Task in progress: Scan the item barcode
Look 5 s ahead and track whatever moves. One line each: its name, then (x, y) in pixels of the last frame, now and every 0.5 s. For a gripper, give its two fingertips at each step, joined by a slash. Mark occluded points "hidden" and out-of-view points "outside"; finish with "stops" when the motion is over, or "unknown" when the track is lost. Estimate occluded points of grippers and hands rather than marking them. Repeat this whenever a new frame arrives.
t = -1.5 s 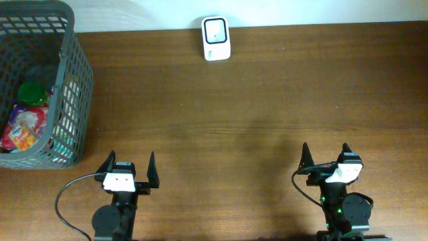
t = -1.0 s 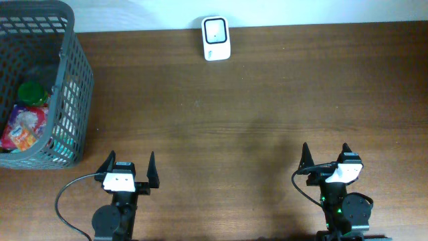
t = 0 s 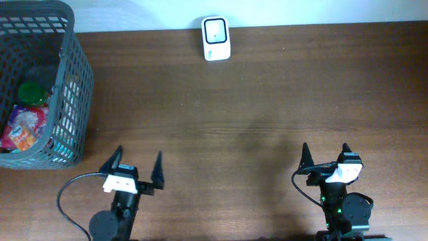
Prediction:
small orange tissue pack: (22, 137) (22, 137) (22, 137) (22, 137) (22, 137) (21, 121) (47, 69) (123, 44) (209, 89) (243, 107) (243, 107)
robot's left gripper: (123, 146)/(159, 152) (22, 64)/(91, 64) outside/(8, 10) outside/(17, 68) (14, 130)/(37, 119) (33, 135)/(33, 135) outside (163, 37)/(163, 37) (237, 102)/(238, 102) (160, 58)/(199, 48) (49, 57)/(91, 36)

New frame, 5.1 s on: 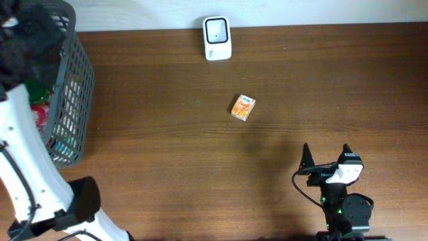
red and purple packet: (26, 125) (24, 124) (22, 122) (19, 100) (33, 70) (168, 81) (202, 102) (205, 114) stops
robot's left gripper: (14, 55)/(55, 28) (19, 109)/(50, 89) (39, 118)/(61, 101) (46, 115)/(46, 115) (7, 37)/(7, 37) (189, 56)/(189, 56) (190, 88)/(202, 95) (87, 31)/(130, 29) (9, 125)/(39, 101) (17, 151)/(41, 131) (42, 155)/(43, 155)

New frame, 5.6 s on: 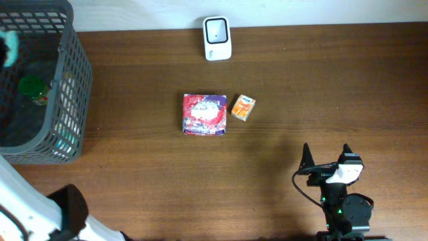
red and purple packet: (205, 114) (210, 115) (215, 116) stops
teal pouch: (8, 48) (87, 70) (166, 91) (181, 105) (177, 111) stops
small green tissue pack: (65, 141) (65, 141) (65, 141) (65, 141) hidden hidden (65, 141) (58, 130) (60, 80) (120, 42) (149, 64)
robot's left gripper: (3, 47)/(4, 46) (161, 86)/(162, 86) (178, 110)/(179, 110) (167, 104)/(170, 105) (151, 62)/(181, 67) outside/(34, 47) (31, 138)/(53, 118) (65, 153)/(67, 151) (26, 75)/(26, 75) (112, 55)/(112, 55) (193, 95)/(193, 95)

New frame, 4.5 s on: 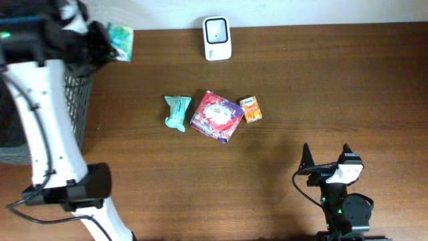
small green tissue pack: (120, 42) (149, 64) (177, 86) (195, 99) stops
white tube with gold cap: (68, 105) hidden hidden hidden (68, 105) (68, 105) (68, 105) (53, 62) (97, 34) (178, 57) (254, 94)
robot's left gripper: (112, 55)/(112, 55) (193, 95)/(193, 95) (186, 101)/(201, 95) (25, 70)/(60, 40) (5, 82)/(40, 64) (35, 114)/(63, 103) (60, 113)/(79, 108) (59, 85)/(59, 85) (35, 0)/(35, 0) (218, 68)/(218, 68) (274, 102)/(274, 102)

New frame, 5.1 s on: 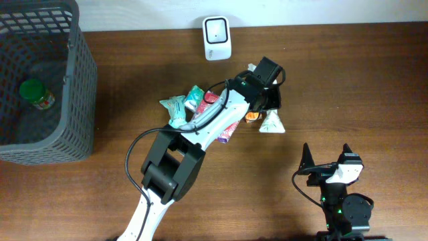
white tube with gold cap: (269, 102) (283, 103) stops
jar with green lid: (37, 94) (37, 94) (37, 94) (37, 94) (37, 94) (36, 95) (36, 96) (105, 65) (174, 34) (229, 40) (253, 82)
robot's left gripper: (267, 102)/(278, 100) (188, 11)/(216, 7) (6, 57)/(41, 34) (10, 97)/(36, 72) (14, 101)/(38, 77) (22, 104)/(44, 81) (28, 103)/(42, 89) (13, 87)/(27, 71) (34, 3)/outside (230, 44)/(250, 42) (242, 76)/(266, 77)

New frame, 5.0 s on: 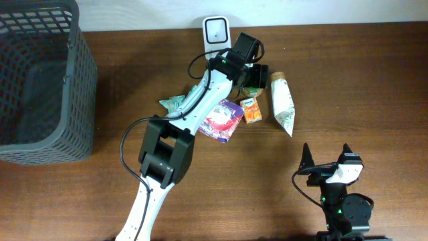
white tube with gold cap: (283, 103) (283, 103) (283, 103) (283, 103) (283, 103) (283, 103) (283, 103) (283, 103) (283, 103) (283, 104) (292, 108)
robot's left gripper: (242, 76)/(266, 77) (161, 56)/(179, 52) (86, 100)/(86, 100) (79, 103)/(86, 100) (123, 98)/(162, 91) stops
robot's right gripper: (307, 144)/(341, 144) (307, 144)/(341, 144) (307, 144)/(341, 144) (307, 144)/(341, 144) (307, 144)/(341, 144) (283, 161)/(304, 141) (288, 66)/(320, 61) (280, 119)/(308, 125) (280, 93)/(307, 96) (270, 108)/(295, 103) (296, 107)/(305, 107)

